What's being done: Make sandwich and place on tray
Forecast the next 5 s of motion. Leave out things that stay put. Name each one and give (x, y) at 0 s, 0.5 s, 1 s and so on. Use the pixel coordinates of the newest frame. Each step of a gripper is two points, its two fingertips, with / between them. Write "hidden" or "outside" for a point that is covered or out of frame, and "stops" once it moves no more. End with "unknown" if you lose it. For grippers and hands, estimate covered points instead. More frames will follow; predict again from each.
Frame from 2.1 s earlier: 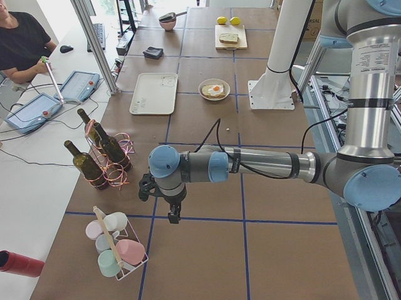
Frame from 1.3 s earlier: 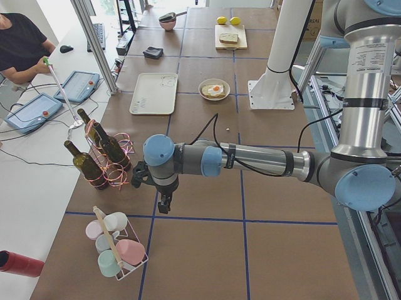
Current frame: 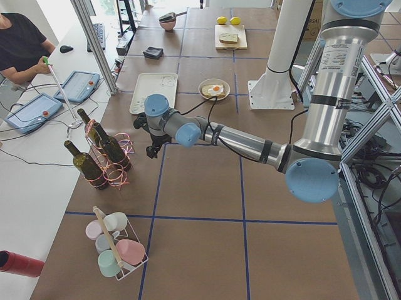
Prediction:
robot's left gripper: (155, 157)/(169, 144) (164, 145)/(174, 131) (171, 138)/(179, 124) stops
robot's right gripper: (202, 10)/(202, 7) (210, 18)/(211, 14) (221, 25)/(221, 21) (226, 33)/(226, 28) (230, 36)/(230, 32) (231, 37)/(231, 34) (231, 38)/(231, 35) (231, 38)/(231, 36) (231, 38)/(231, 37) (230, 37)/(230, 37) (224, 32)/(224, 31)

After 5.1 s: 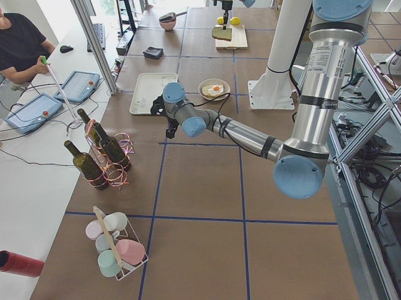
bread slice: (222, 34) (210, 45) (207, 57) (210, 70) (213, 83) (213, 87) stops
reacher stick with green handle: (61, 92) (59, 92) (61, 90) (66, 87) (70, 84) (72, 84) (73, 85) (74, 86) stops
robot's left gripper: (173, 136)/(181, 122) (172, 137)/(180, 122) (172, 138)/(180, 123) (172, 138)/(180, 124) (172, 138)/(181, 124) (176, 128)/(182, 114) (193, 116)/(196, 102) (208, 108)/(209, 98) (216, 105)/(217, 98) (219, 105)/(219, 99) (219, 102)/(219, 100)
robot's right gripper: (223, 31)/(223, 31) (210, 38)/(210, 38) (210, 61)/(210, 61) (216, 79)/(216, 79) (216, 83)/(216, 82) (210, 78)/(211, 76) (200, 64)/(202, 59) (197, 54)/(197, 48) (197, 49)/(196, 43) stops

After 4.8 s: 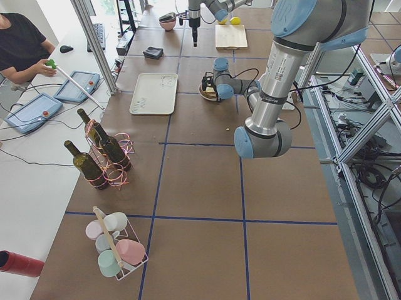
bread slice: (213, 88) (213, 86) (213, 84) (201, 79) (185, 77) (164, 80) (148, 83) (149, 86) stops
white plate with toast and fried egg: (214, 89) (215, 88) (215, 87) (203, 82) (187, 80) (166, 83) (150, 86) (152, 89) stops
robot's left gripper: (219, 103)/(219, 100) (218, 102)/(218, 100) (216, 97)/(216, 96) (208, 91)/(208, 90) (196, 88)/(196, 87) (175, 89)/(175, 89) (162, 93)/(162, 92) (165, 95)/(164, 94) (165, 99)/(158, 88) (165, 102)/(161, 90) (163, 114)/(164, 101)
robot's right gripper: (196, 48)/(195, 42) (196, 47)/(196, 41) (196, 45)/(196, 39) (198, 38)/(197, 32) (198, 26)/(196, 21) (196, 18)/(195, 12) (196, 13)/(195, 7) stops

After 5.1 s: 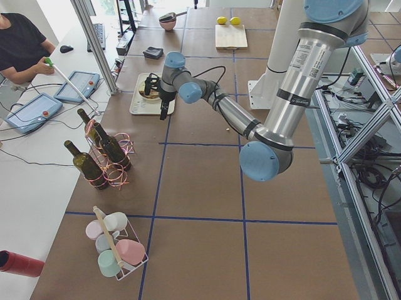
robot's left gripper: (163, 118)/(164, 104) (148, 156)/(157, 142) (154, 197)/(166, 180) (168, 213)/(179, 193) (174, 213)/(182, 193) (174, 213)/(182, 192) (175, 214)/(183, 193) (177, 215)/(181, 193) (178, 216)/(182, 194) (178, 219)/(181, 197) (177, 220)/(180, 197)

